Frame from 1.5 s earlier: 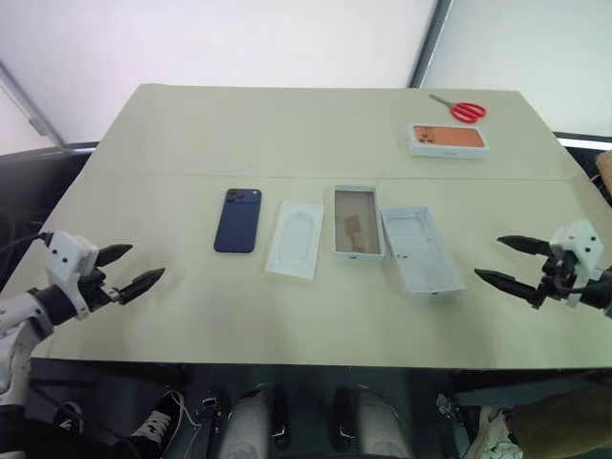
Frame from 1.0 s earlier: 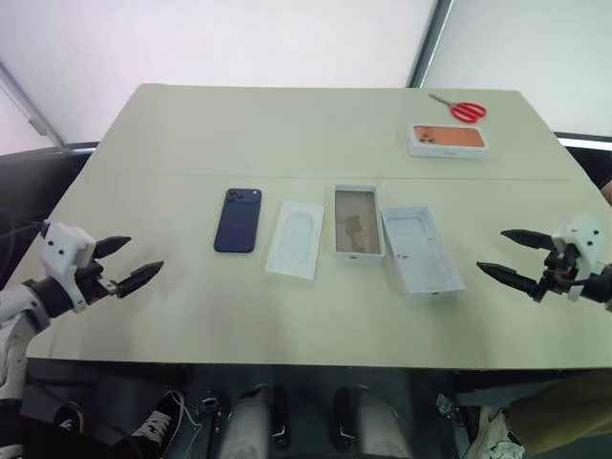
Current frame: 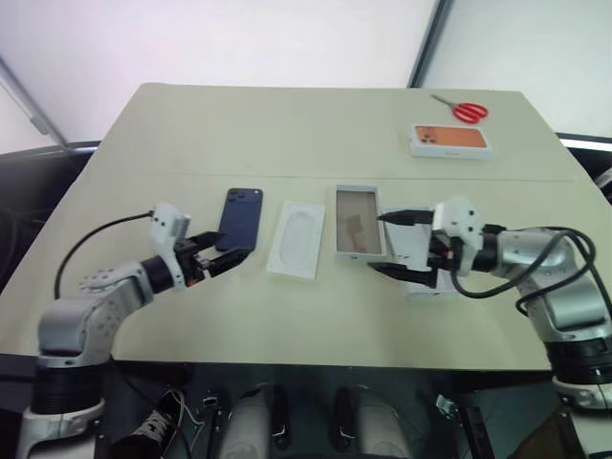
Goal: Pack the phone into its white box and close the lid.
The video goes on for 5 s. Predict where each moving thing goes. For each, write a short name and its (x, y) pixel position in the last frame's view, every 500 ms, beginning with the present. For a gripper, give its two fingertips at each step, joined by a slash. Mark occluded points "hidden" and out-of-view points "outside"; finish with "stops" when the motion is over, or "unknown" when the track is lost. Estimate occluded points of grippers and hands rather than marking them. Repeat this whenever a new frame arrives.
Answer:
white insert tray: (295, 239) (299, 239) (302, 240) (306, 240) (311, 237) (292, 231) (281, 208) (283, 177) (294, 188) (318, 229) (321, 241)
white box base: (358, 223) (358, 223) (358, 223) (358, 223) (358, 223) (358, 223) (358, 223) (326, 235) (319, 248) stops
left gripper: (226, 234)/(251, 251) (250, 240)/(267, 252) (274, 247)/(283, 253) (291, 252)/(293, 254) (290, 254)/(292, 256) (268, 245)/(269, 247) (258, 224)/(259, 226) (259, 195)/(260, 197) (270, 207)/(271, 208) (293, 244)/(294, 246) (298, 251)/(299, 253)
right gripper: (377, 218)/(367, 264) (373, 215)/(362, 260) (369, 211)/(357, 256) (366, 208)/(353, 252) (365, 206)/(352, 251) (363, 227)/(352, 267) (350, 249)/(348, 261) (318, 263)/(318, 269) (319, 249)/(314, 287) (383, 215)/(373, 250) (382, 214)/(370, 249)

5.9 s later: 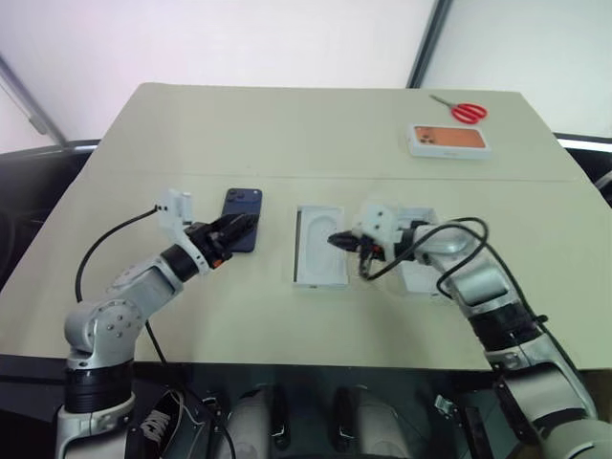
dark blue phone: (238, 221) (238, 221) (237, 221) (235, 221) (234, 221) (236, 223) (241, 218) (244, 213) (238, 215) (234, 209) (241, 210)
left gripper: (258, 214)/(258, 218) (255, 215)/(255, 219) (257, 215)/(257, 219) (209, 201)/(209, 205) (215, 220)/(215, 225) (227, 221)/(226, 227) (240, 221)/(238, 225) (238, 219)/(236, 223) (233, 222)/(231, 226) (229, 217)/(228, 221) (236, 217)/(235, 221)
right gripper: (328, 238)/(327, 240) (307, 252)/(307, 254) (316, 229)/(316, 232) (285, 208)/(285, 211) (255, 226)/(255, 229) (251, 235)/(251, 238) (254, 233)/(254, 236) (255, 234)/(255, 237) (252, 221)/(252, 223) (287, 238)/(285, 260) (299, 261)/(299, 288)

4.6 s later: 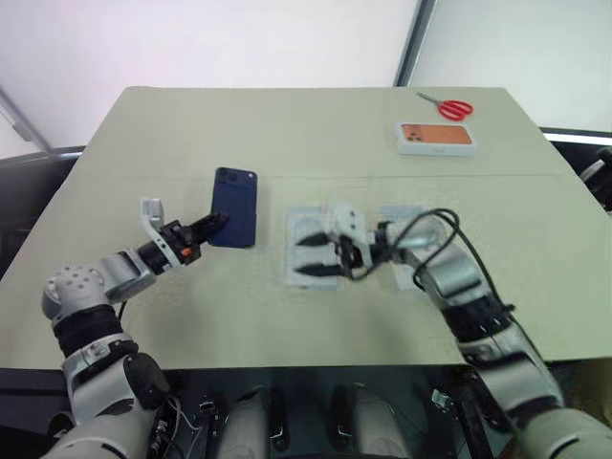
dark blue phone: (233, 208) (243, 210) (246, 208) (246, 209) (253, 214) (265, 222) (280, 241) (288, 250) (287, 251) (293, 251) (324, 251)
white insert tray: (311, 246) (313, 245) (317, 247) (311, 247) (297, 249) (289, 252) (286, 252) (287, 252) (287, 252) (293, 252) (324, 251)
white box base: (311, 249) (313, 248) (317, 249) (311, 249) (297, 251) (289, 254) (286, 254) (287, 254) (287, 254) (293, 254) (325, 253)
white box lid: (415, 250) (419, 250) (424, 251) (423, 251) (421, 251) (423, 251) (422, 251) (424, 251) (424, 251) (425, 252) (431, 254)
left gripper: (229, 215)/(228, 219) (238, 217)/(237, 221) (242, 215)/(241, 219) (242, 216)/(241, 220) (249, 221)/(248, 225) (260, 228)/(260, 232) (273, 243)/(272, 249) (273, 234)/(272, 243) (262, 235)/(262, 238) (256, 244)/(255, 247) (297, 247)/(297, 250)
right gripper: (295, 244)/(294, 270) (300, 265)/(300, 293) (309, 273)/(309, 293) (306, 275)/(304, 289) (300, 264)/(296, 283) (305, 245)/(301, 272) (328, 227)/(321, 252) (321, 224)/(313, 249) (319, 225)/(312, 246) (325, 246)/(325, 248) (348, 245)/(348, 248)

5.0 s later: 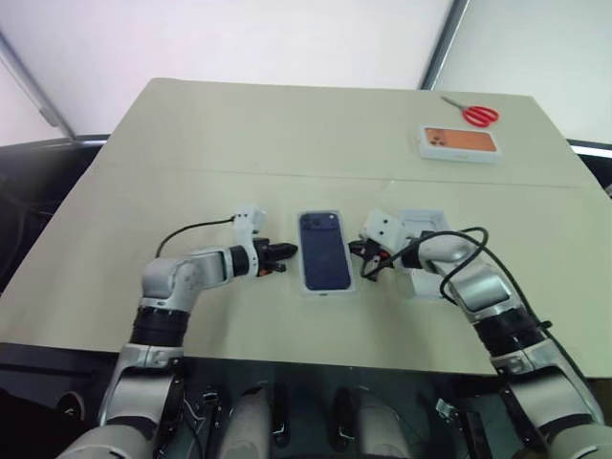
dark blue phone: (324, 251) (360, 251) (389, 251) (387, 249) (382, 247) (382, 250) (381, 251) (382, 250) (380, 249) stops
white insert tray: (324, 251) (360, 251) (389, 251) (387, 249) (382, 247) stops
white box base: (325, 253) (361, 253) (390, 253) (388, 251) (383, 249) (383, 252) (382, 252) (382, 251) (381, 251) stops
white box lid: (431, 254) (447, 256) (460, 257) (458, 256) (453, 252) (453, 252) (452, 251) (455, 251) (461, 248) (469, 246) (469, 246)
left gripper: (297, 247)/(297, 250) (332, 246)/(332, 249) (361, 245)/(361, 248) (358, 243)/(358, 246) (352, 238)/(352, 241) (355, 237)/(355, 240) (356, 237)/(356, 239) (354, 236)/(354, 239) (337, 228)/(339, 232) (294, 211)/(303, 218) (278, 209)/(290, 240)
right gripper: (348, 245)/(348, 248) (384, 246)/(384, 249) (413, 248)/(413, 251) (410, 242)/(410, 245) (404, 239)/(404, 242) (407, 250)/(407, 253) (406, 245)/(406, 248) (404, 233)/(404, 236) (405, 224)/(404, 227) (410, 226)/(407, 229) (444, 239)/(419, 254)

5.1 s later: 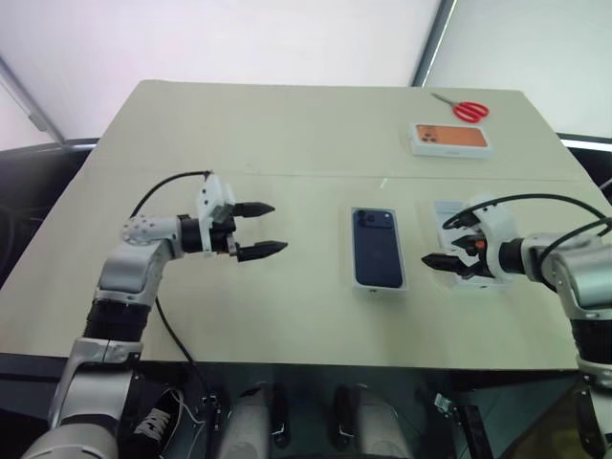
white box lid: (469, 246) (469, 246) (469, 246) (431, 185) (389, 172) (352, 214) (344, 233) (366, 239) (381, 247) stops
left gripper: (275, 208)/(288, 244) (290, 227)/(302, 267) (291, 219)/(306, 257) (288, 211)/(306, 247) (294, 212)/(308, 237) (308, 220)/(313, 229) (331, 226)/(332, 229) (350, 226)/(351, 228) (360, 229)/(361, 231) (337, 240)/(338, 243) (346, 239)/(346, 242)
right gripper: (450, 242)/(421, 259) (463, 254)/(427, 261) (439, 257)/(431, 260) (411, 197)/(409, 199) (375, 182)/(373, 184) (343, 221)/(341, 223) (353, 222)/(346, 226) (426, 192)/(404, 203) (411, 220)/(410, 221) (415, 238)/(415, 240) (417, 241)/(417, 243)

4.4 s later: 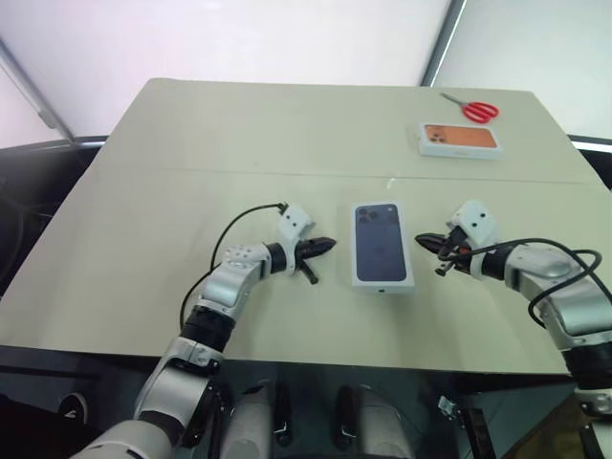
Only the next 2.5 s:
left gripper: (336, 240)/(337, 243) (344, 239)/(345, 242) (353, 239)/(353, 242) (361, 238)/(361, 241) (350, 225)/(350, 227) (370, 217)/(370, 220)
right gripper: (415, 237)/(415, 239) (416, 240)/(416, 242) (418, 243)/(418, 246) (419, 247)/(419, 250) (423, 224)/(423, 226) (410, 211)/(410, 213)

